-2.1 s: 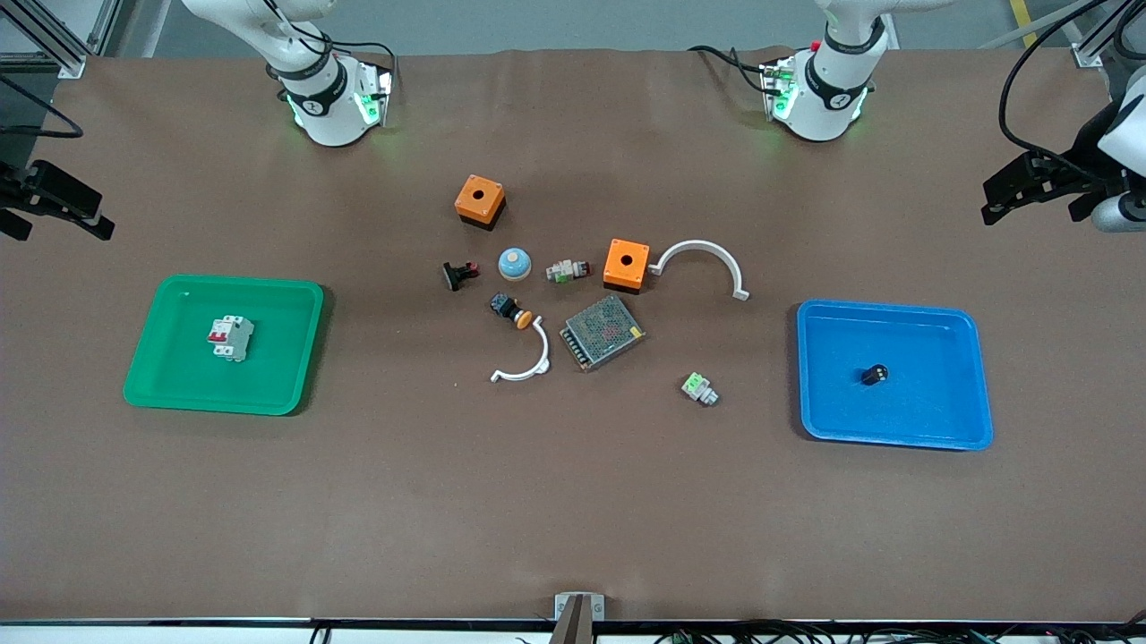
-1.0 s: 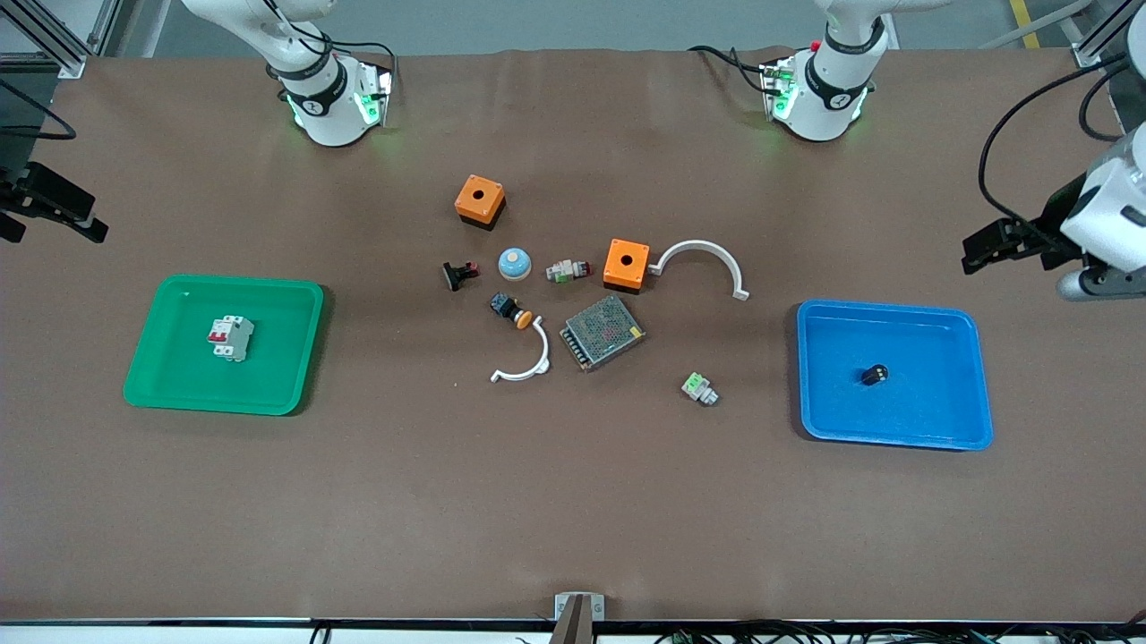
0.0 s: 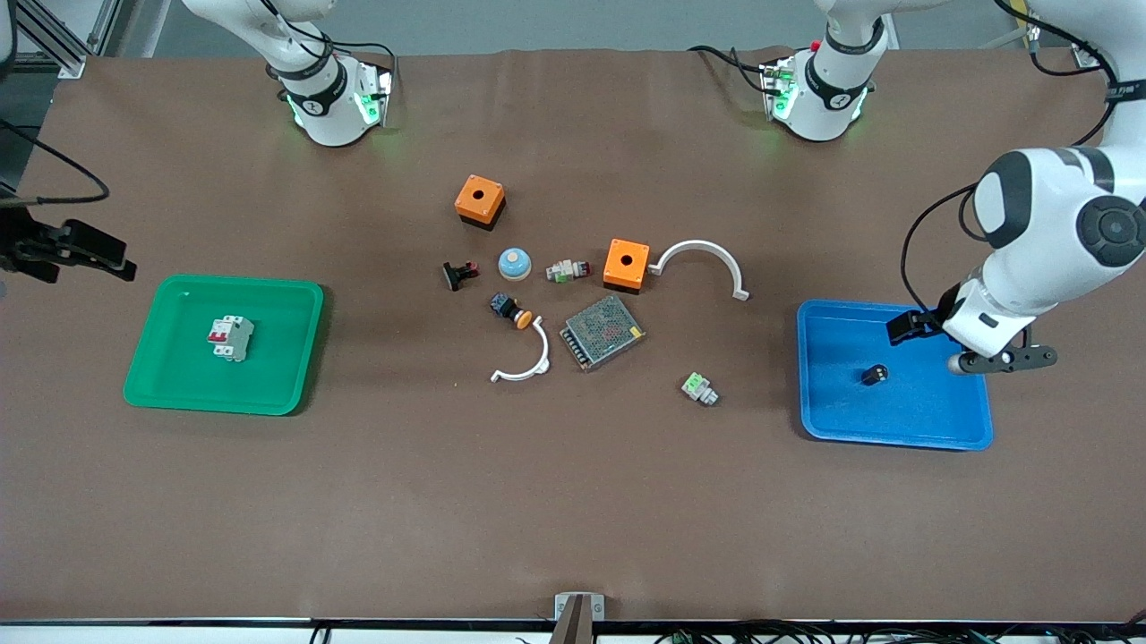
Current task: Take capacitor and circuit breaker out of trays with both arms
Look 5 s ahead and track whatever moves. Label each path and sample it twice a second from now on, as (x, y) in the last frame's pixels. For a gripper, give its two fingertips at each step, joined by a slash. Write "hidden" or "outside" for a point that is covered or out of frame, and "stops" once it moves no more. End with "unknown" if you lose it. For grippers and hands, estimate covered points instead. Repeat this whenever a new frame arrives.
small black capacitor: (874, 374) (874, 374) (874, 374) (874, 374) (874, 374) (874, 374) (874, 374) (849, 366) (808, 354) (743, 331) (696, 318)
robot's left gripper: (894, 341)/(947, 336) (867, 366)/(913, 362) (879, 374)/(920, 370) (872, 379)/(912, 374) (870, 378)/(907, 374) (863, 377)/(895, 374) (869, 377)/(886, 375) (867, 383)/(886, 382) (807, 362)/(827, 361) (745, 342)/(764, 341) (704, 330)/(722, 328)
robot's right gripper: (59, 276)/(130, 274) (133, 304)/(191, 305) (181, 312)/(231, 312) (193, 334)/(240, 331) (203, 332)/(247, 329) (198, 334)/(237, 332) (203, 329)/(239, 327) (207, 330)/(241, 328) (214, 332)/(240, 330) stops

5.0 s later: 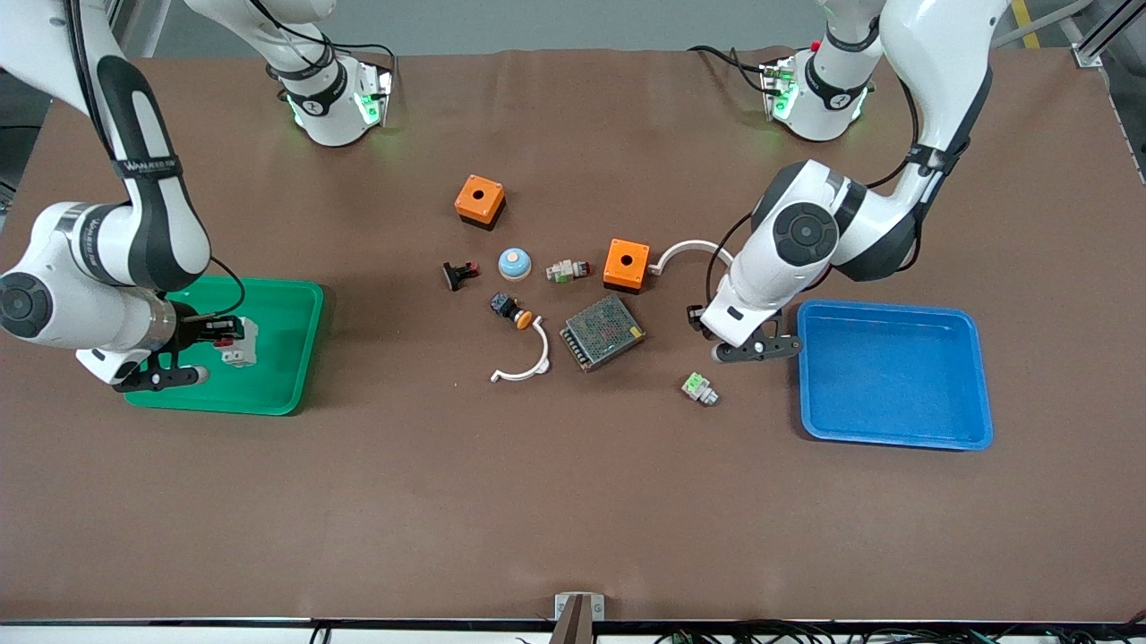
white and red circuit breaker: (236, 342) (331, 340) (403, 344) (465, 348) (473, 354) stops
robot's left gripper: (704, 330)/(723, 328) (686, 325)/(703, 323) (683, 320)/(699, 317) (682, 341)/(705, 335) (703, 379)/(753, 362) (805, 405)/(864, 386) (880, 364)/(950, 348) (930, 337)/(1002, 327) (988, 277)/(1067, 270) (984, 252)/(1061, 245) (984, 248)/(1060, 241)
robot's right gripper: (219, 336)/(240, 334) (318, 331)/(339, 332) (417, 328)/(437, 330) (456, 334)/(475, 337) (461, 344)/(481, 346) (468, 340)/(487, 342) (454, 337)/(495, 342) (399, 266)/(455, 271) (276, 199)/(337, 200) (170, 199)/(233, 195) (130, 206)/(193, 203)

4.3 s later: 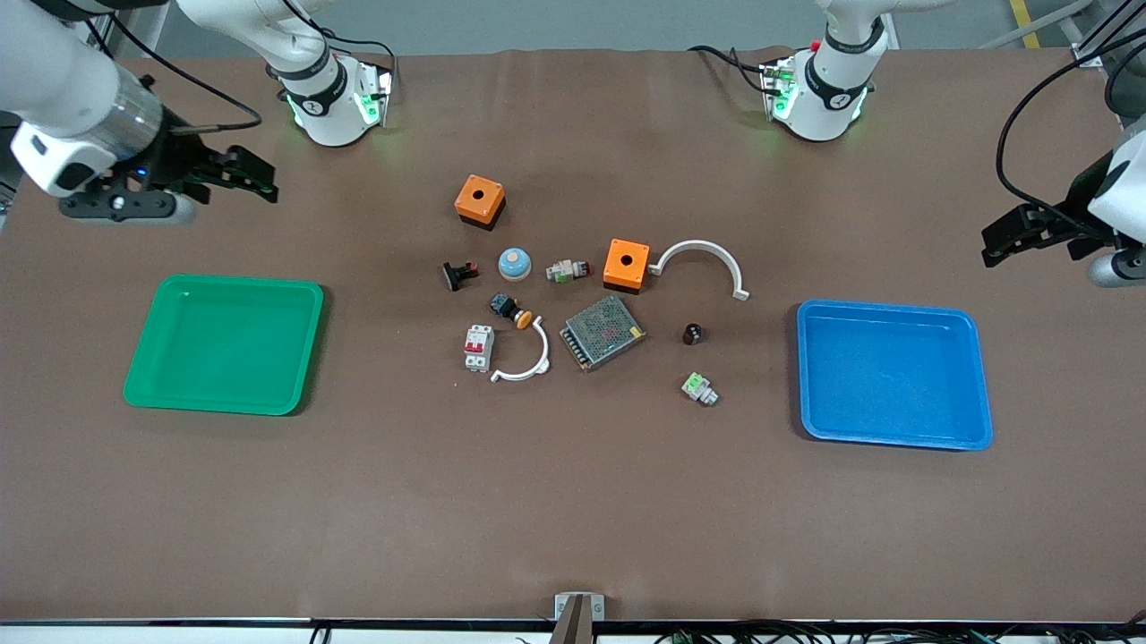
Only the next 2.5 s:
robot's left gripper: (988, 261)/(1066, 254) (985, 248)/(1061, 241) (991, 243)/(1067, 235) (978, 234)/(1053, 228) (949, 226)/(1026, 223) (958, 215)/(1037, 212)
robot's right gripper: (212, 198)/(274, 196) (136, 202)/(199, 199) (123, 210)/(187, 208) (17, 200)/(96, 201) outside/(79, 224) outside/(78, 224)

